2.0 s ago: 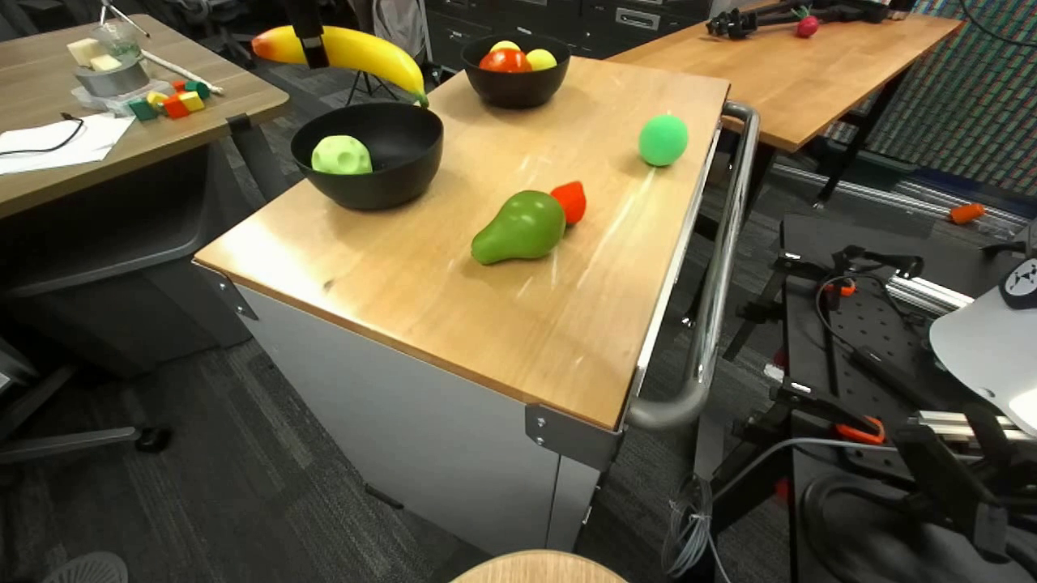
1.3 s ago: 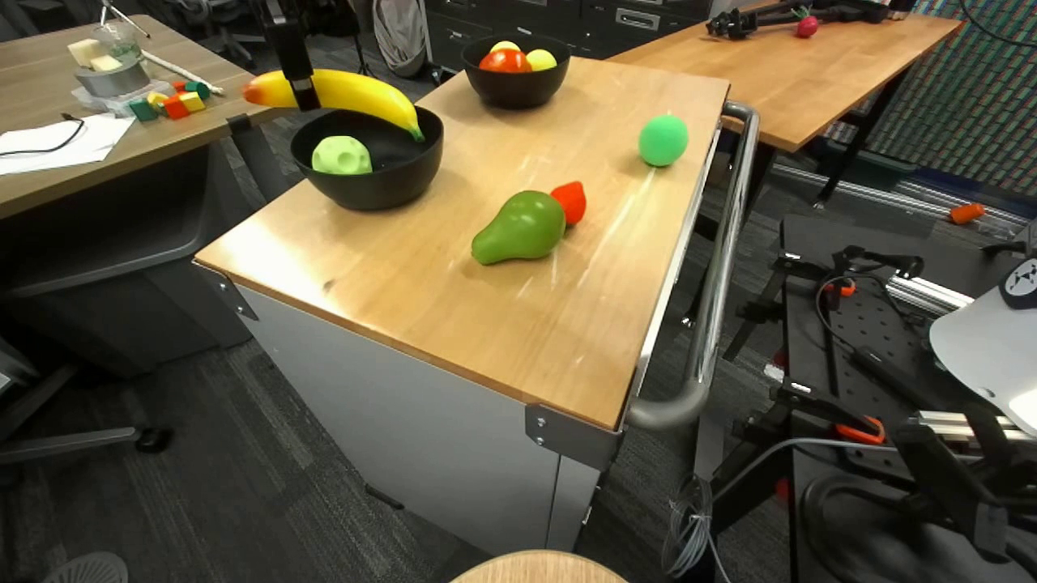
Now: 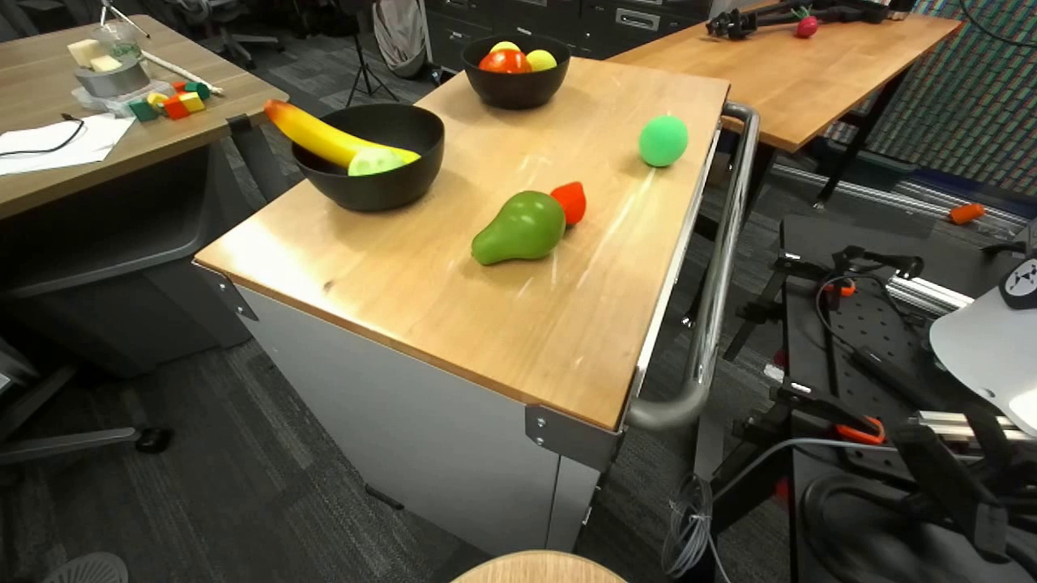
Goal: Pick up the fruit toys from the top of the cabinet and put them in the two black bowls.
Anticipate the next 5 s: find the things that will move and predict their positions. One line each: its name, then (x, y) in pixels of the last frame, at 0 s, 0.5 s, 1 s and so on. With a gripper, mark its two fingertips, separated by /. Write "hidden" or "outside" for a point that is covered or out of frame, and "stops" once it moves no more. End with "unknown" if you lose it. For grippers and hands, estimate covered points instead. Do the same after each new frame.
gripper: (371, 5)/(364, 13) (367, 14)/(360, 22) outside/(286, 1) outside outside outside outside outside outside outside (664, 12)/(613, 67)

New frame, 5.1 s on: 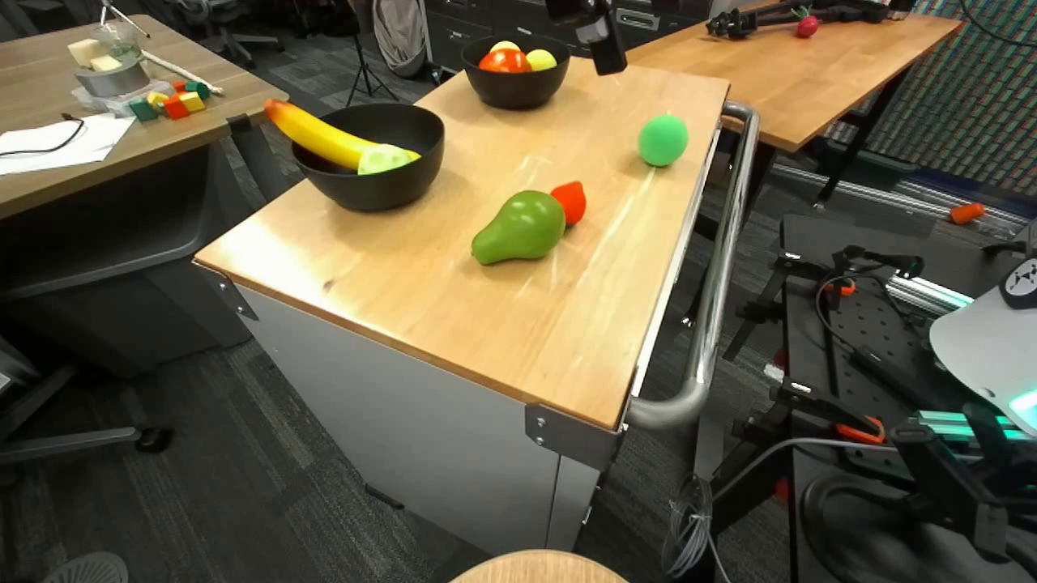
green toy pear: (522, 228) (522, 228) (522, 228) (522, 228) (522, 228) (522, 228) (522, 228) (522, 228) (524, 232) (512, 223) (426, 104)
gripper: (666, 14)/(616, 70) (601, 81)/(575, 130) (599, 136)/(564, 185) (607, 152)/(600, 202) (626, 125)/(646, 165) (577, 93)/(602, 155) (496, 117)/(509, 177) (497, 145)/(515, 202) (512, 206)/(540, 257) (523, 223)/(547, 260) (417, 84)/(430, 130)

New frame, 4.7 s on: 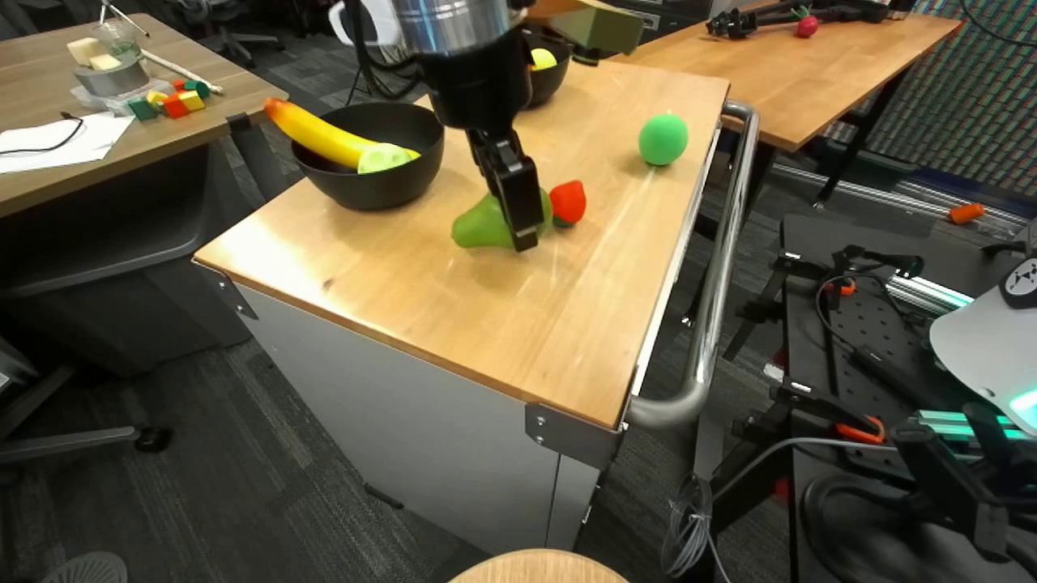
green toy pear: (506, 217) (385, 47) (378, 64) (379, 94) (379, 125) stops
gripper: (504, 208)/(527, 246) (388, 29)/(396, 79) (385, 77)/(381, 121) (366, 58)/(348, 110) (394, 35)/(367, 79) (459, 33)/(414, 71) (466, 61)/(425, 102) (552, 124)/(520, 168) (587, 157)/(551, 201) (598, 181)/(563, 221) (587, 199)/(566, 220)

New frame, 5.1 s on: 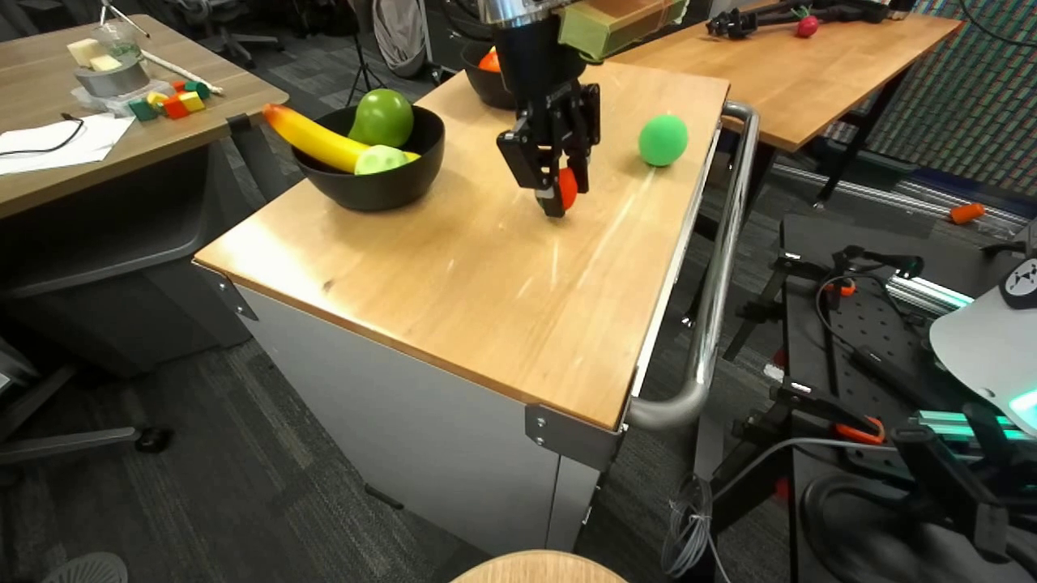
red toy strawberry: (561, 191) (463, 114) (396, 93) (371, 128) (358, 130) stops
gripper: (580, 195)/(559, 216) (464, 47)/(440, 75) (420, 115)/(398, 142) (405, 90)/(363, 137) (492, 41)/(433, 79) (592, 51)/(520, 77) (613, 67)/(544, 96) (692, 90)/(627, 118) (719, 101)/(653, 122) (720, 132)/(656, 152) (701, 152)/(673, 161)

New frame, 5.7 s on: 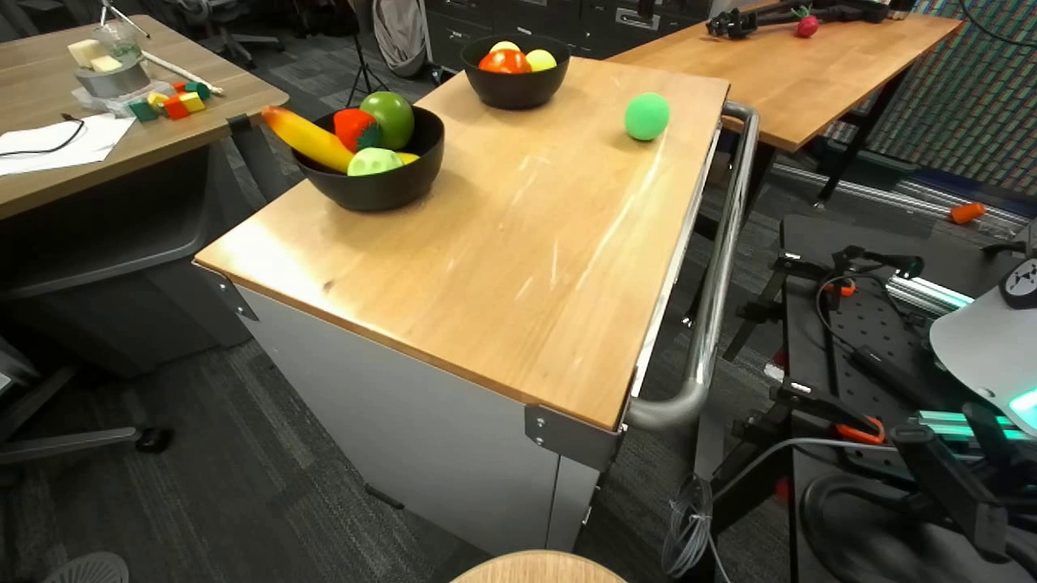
bright green round toy fruit: (646, 117) (648, 118) (653, 121) (651, 120) (651, 120) (651, 120) (649, 116) (630, 85) (614, 58) hidden (532, 6)
gripper: (674, 11)/(647, 18) (680, 25)/(627, 34) outside (639, 11)/(572, 30) (663, 33)/(600, 46) (666, 72)/(605, 75) (665, 116)/(604, 113) (648, 144)/(611, 141) (604, 63)/(590, 59) outside (528, 17)/(523, 16)

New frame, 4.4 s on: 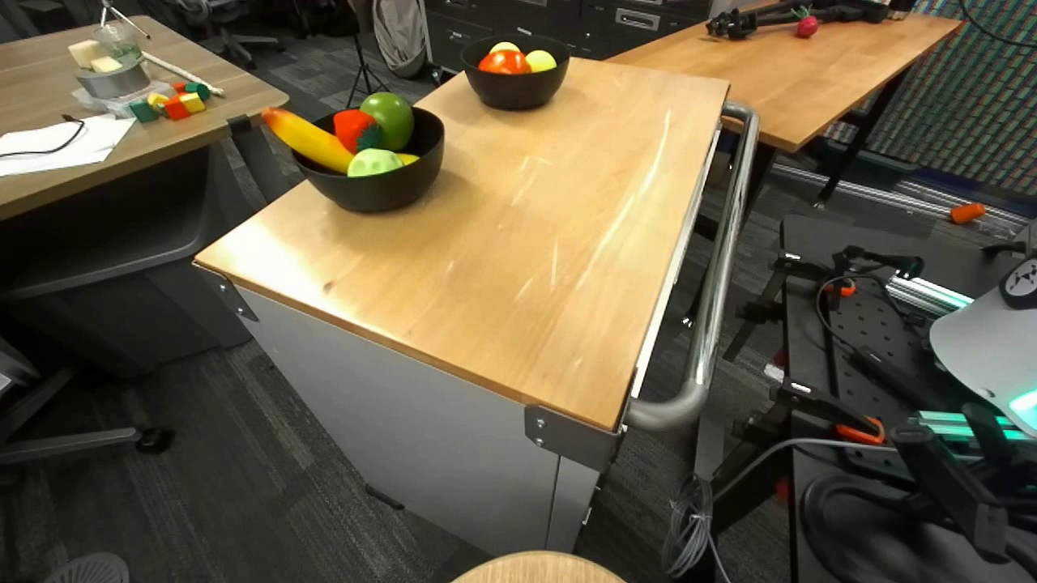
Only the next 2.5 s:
bright green round toy fruit: hidden (531, 2) (533, 27) (535, 35) (548, 49) (548, 49)
gripper: outside outside (536, 46)/(528, 45) (547, 25)/(505, 20) outside outside

